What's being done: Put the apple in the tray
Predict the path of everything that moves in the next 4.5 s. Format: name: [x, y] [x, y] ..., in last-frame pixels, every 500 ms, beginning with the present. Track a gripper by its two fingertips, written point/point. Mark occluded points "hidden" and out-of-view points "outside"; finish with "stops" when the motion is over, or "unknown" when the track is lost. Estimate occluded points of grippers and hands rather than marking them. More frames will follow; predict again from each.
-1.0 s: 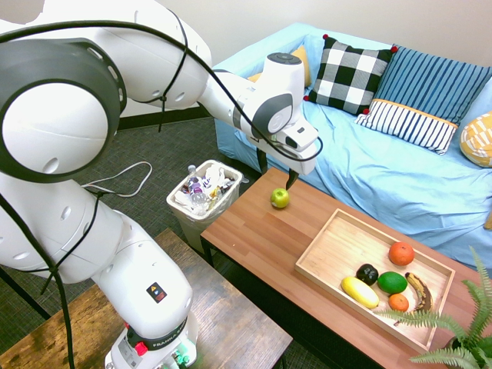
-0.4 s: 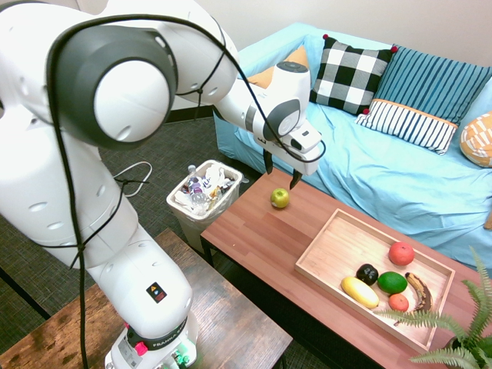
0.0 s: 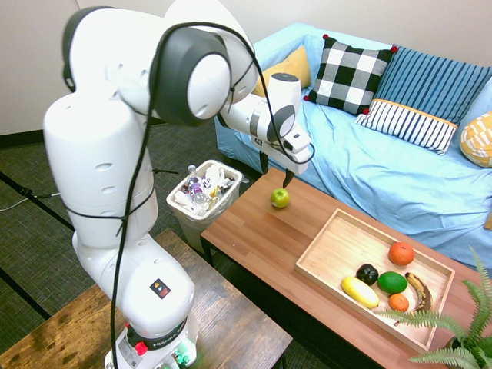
green apple: [280, 198] [280, 198] [280, 198] [280, 198] [280, 197] [285, 192] [312, 208] [336, 225] [337, 250] [335, 247]
gripper: [285, 185]/[268, 173] [290, 196]/[275, 185] [289, 198]/[275, 187] [288, 200]/[274, 189] [287, 202]/[273, 191] [290, 193]/[279, 185] [325, 199]/[314, 189] [341, 234]/[331, 221] [340, 254]/[331, 240] [338, 252]/[329, 238]

